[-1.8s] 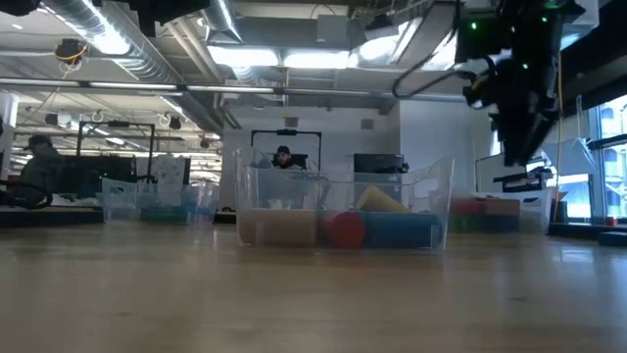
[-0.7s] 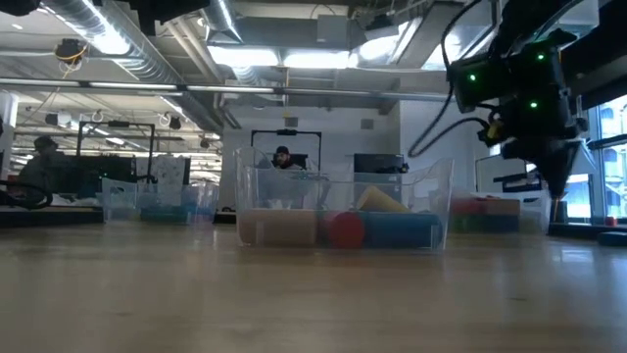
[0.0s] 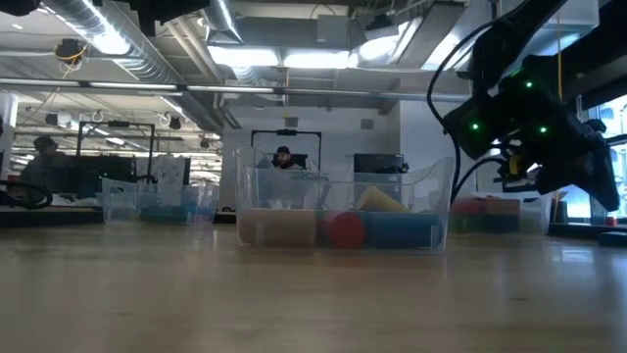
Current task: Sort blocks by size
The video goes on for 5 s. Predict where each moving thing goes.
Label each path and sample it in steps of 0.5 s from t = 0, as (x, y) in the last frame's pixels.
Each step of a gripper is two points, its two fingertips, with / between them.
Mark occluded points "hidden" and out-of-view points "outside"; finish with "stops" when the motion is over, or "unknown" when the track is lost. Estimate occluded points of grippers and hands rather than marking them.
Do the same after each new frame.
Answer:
flat blue rectangular block: (614, 238) (614, 238) (614, 238) (613, 238) (585, 238) (549, 238) (526, 238) (525, 237) (525, 237) (528, 238) (534, 238)
robot's right gripper: (616, 203)/(616, 203) outside outside (613, 229)/(613, 229) (603, 233)/(603, 233) (548, 233)/(548, 232) (503, 204)/(503, 204) (512, 172)/(512, 172) (534, 208)/(529, 206) (518, 225)/(501, 218) (523, 223)/(507, 220)

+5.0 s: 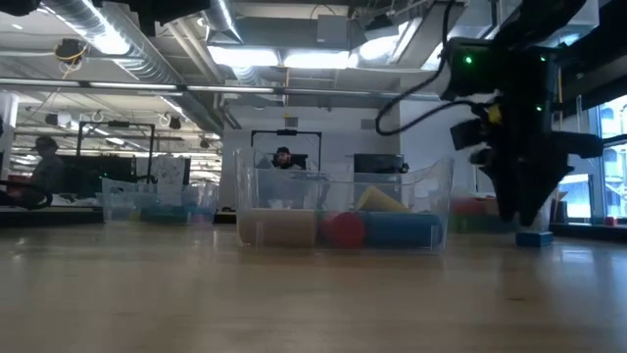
flat blue rectangular block: (534, 238) (534, 238) (474, 235) (476, 235) (477, 234) (474, 226) (463, 209) (395, 122) (329, 112) (268, 143) (227, 219)
robot's left gripper: (210, 0)/outside outside outside outside (214, 1)/outside (221, 10)/outside (221, 10)/outside (221, 10)/outside (221, 10)/outside (221, 10)/outside (222, 15)/outside
robot's right gripper: (523, 223)/(507, 220) (522, 226)/(510, 224) (444, 216)/(449, 215) (472, 214)/(466, 213) (470, 238)/(459, 235) (470, 245)/(463, 243) (448, 220)/(446, 219) (380, 127)/(381, 128) (312, 97)/(316, 100) (271, 120)/(272, 120) (286, 128)/(296, 131)

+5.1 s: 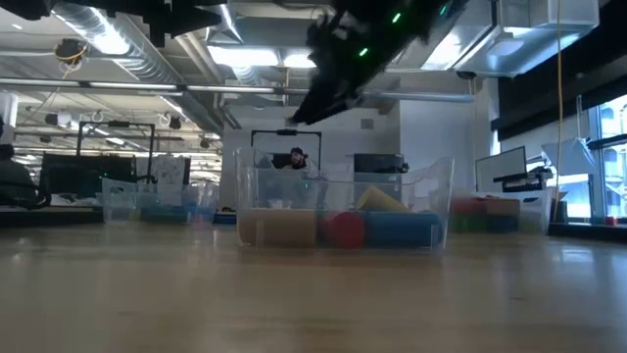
robot's left gripper: (222, 16)/outside (222, 16)/outside (222, 13)/outside outside outside stops
robot's right gripper: (296, 120)/(306, 123) (469, 72)/(467, 85) outside outside outside outside outside outside outside outside outside

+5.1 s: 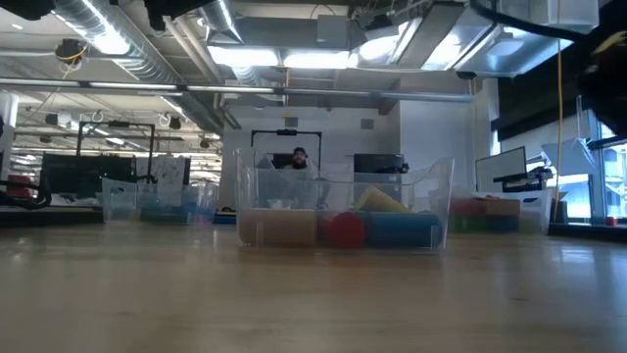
flat yellow rectangular block: hidden (611, 191) (475, 155) (381, 132) (316, 116) (278, 116) (237, 119) (216, 147) (199, 181) (199, 195) (203, 204)
robot's right gripper: outside outside (458, 149)/(468, 161) (369, 125)/(379, 137) (306, 106)/(315, 115) (274, 117)/(282, 124) (241, 116)/(248, 122) (206, 115)/(214, 120) (199, 140)/(209, 145) (195, 128)/(212, 138) (223, 87)/(239, 95)

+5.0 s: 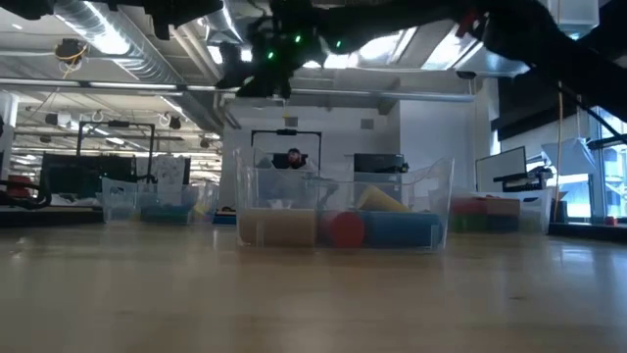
robot's left gripper: (223, 1)/outside (223, 4)/outside (223, 4)/outside (223, 4)/outside (223, 3)/outside outside outside stops
robot's right gripper: (223, 87)/(239, 95) (271, 8)/(285, 19) outside outside (538, 12)/(547, 29) outside outside outside outside outside outside

